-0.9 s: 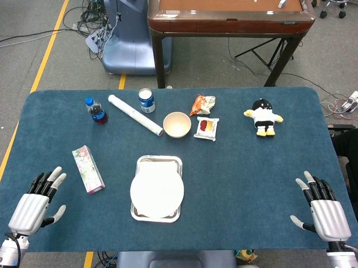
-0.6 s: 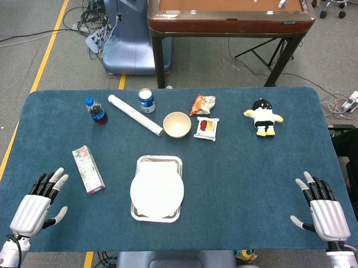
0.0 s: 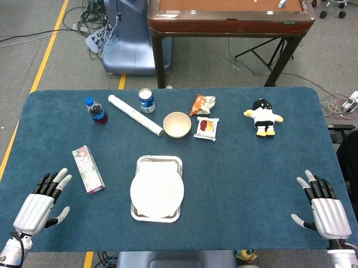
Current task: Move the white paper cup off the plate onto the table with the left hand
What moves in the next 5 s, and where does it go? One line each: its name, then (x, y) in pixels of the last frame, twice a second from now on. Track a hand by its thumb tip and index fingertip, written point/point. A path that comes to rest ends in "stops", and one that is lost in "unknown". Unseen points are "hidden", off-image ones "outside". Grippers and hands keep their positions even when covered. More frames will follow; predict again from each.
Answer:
white paper cup: (156, 186) (156, 186) (156, 186) (156, 186) (156, 186) (156, 186) (156, 186) (156, 186) (154, 190) (149, 192) (140, 193)
left robot hand: (69, 207)/(70, 176) (90, 209)/(101, 181) (113, 204)/(131, 179) (127, 203)/(145, 179) (137, 206)/(156, 183) (140, 205)/(158, 184) (141, 203)/(157, 185) (143, 203)/(155, 188) (145, 202)/(152, 192) (144, 201)/(146, 195) (144, 201)/(140, 196)
right robot hand: (292, 215)/(298, 178) (290, 214)/(295, 178) (290, 209)/(296, 174) (293, 207)/(300, 172) stops

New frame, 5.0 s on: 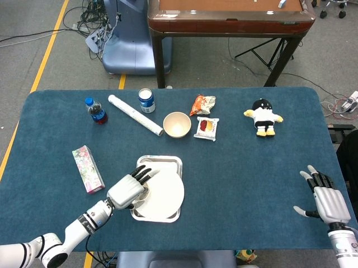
white paper cup: (140, 193) (137, 191) (131, 181) (124, 167) (121, 166) stops
left robot hand: (144, 201)/(140, 196) (141, 198)/(137, 194) (134, 189)/(131, 185) (126, 176)/(124, 171) (124, 175)/(121, 170) (121, 174)/(119, 168) (118, 173)/(122, 162) (107, 171)/(119, 151) (87, 175)/(97, 151) (53, 192)/(51, 159) (44, 200)/(37, 169)
right robot hand: (294, 207)/(300, 172) (294, 206)/(300, 171) (294, 206)/(300, 171) (295, 204)/(302, 170) (293, 204)/(300, 170) (291, 204)/(298, 170) (290, 205)/(296, 171) (288, 207)/(293, 173) (289, 208)/(294, 173) (284, 213)/(288, 178) (285, 216)/(288, 179)

